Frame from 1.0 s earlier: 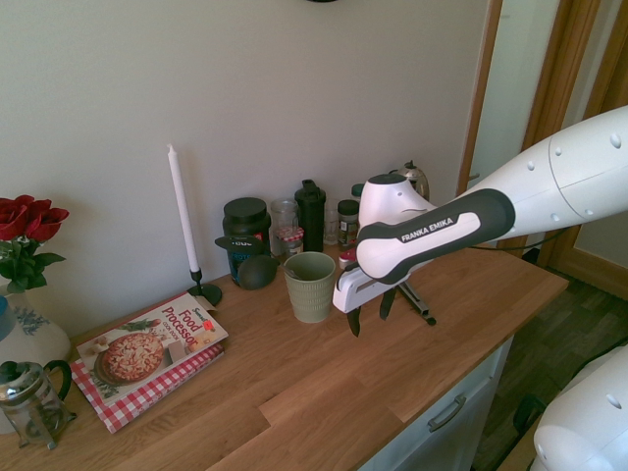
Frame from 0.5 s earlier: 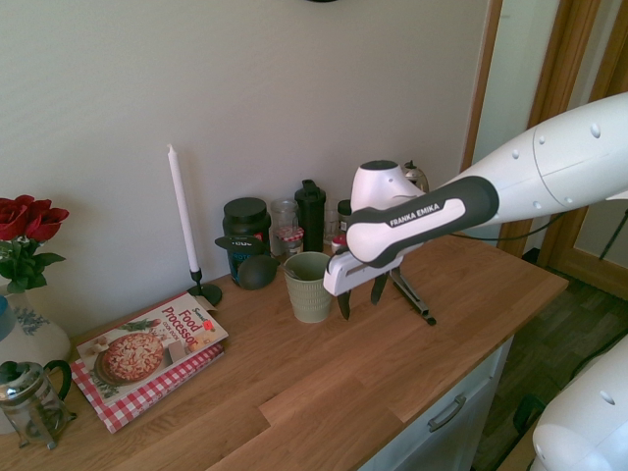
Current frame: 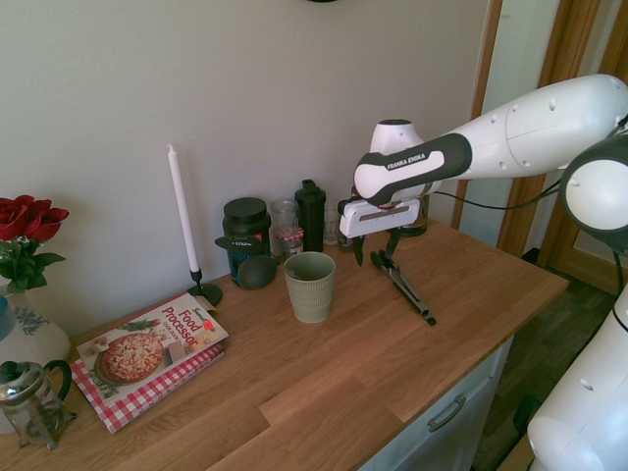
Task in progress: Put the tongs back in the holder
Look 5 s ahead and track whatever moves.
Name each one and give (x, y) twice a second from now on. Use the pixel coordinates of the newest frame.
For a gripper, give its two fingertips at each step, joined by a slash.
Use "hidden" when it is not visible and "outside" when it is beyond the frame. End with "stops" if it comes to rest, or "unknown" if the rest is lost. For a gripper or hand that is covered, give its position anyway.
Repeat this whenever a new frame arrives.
metal tongs with black tips: (399, 283) (399, 283) (399, 283) (399, 283) (399, 282) (395, 283) (393, 284) (383, 268) (357, 229) (315, 206) (295, 209)
robot gripper: (360, 265)/(388, 258) (362, 271)/(389, 263) (363, 276)/(390, 269) (365, 282)/(390, 274) (370, 281)/(386, 276) (375, 279)/(381, 277) (374, 279)/(379, 277) (369, 252)/(374, 250) (342, 207)/(348, 205) (299, 180)/(305, 179) (279, 183)/(285, 181)

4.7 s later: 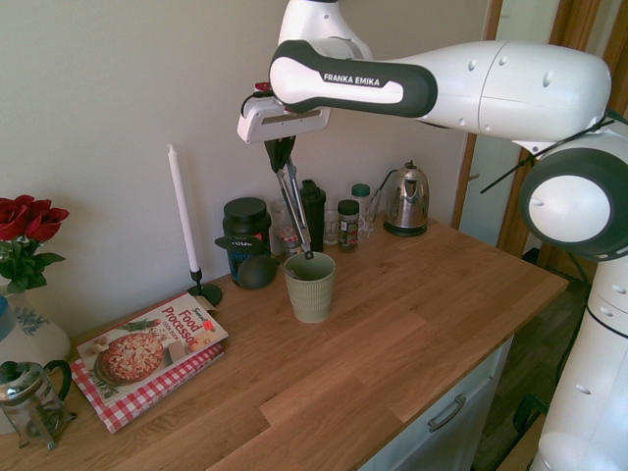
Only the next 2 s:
metal tongs with black tips: (292, 198) (297, 218) (301, 238) (305, 256) (304, 256)
robot gripper: (277, 172)/(283, 170) (281, 193)/(287, 191) (285, 214)/(291, 212) (289, 234)/(296, 231) (282, 234)/(303, 226)

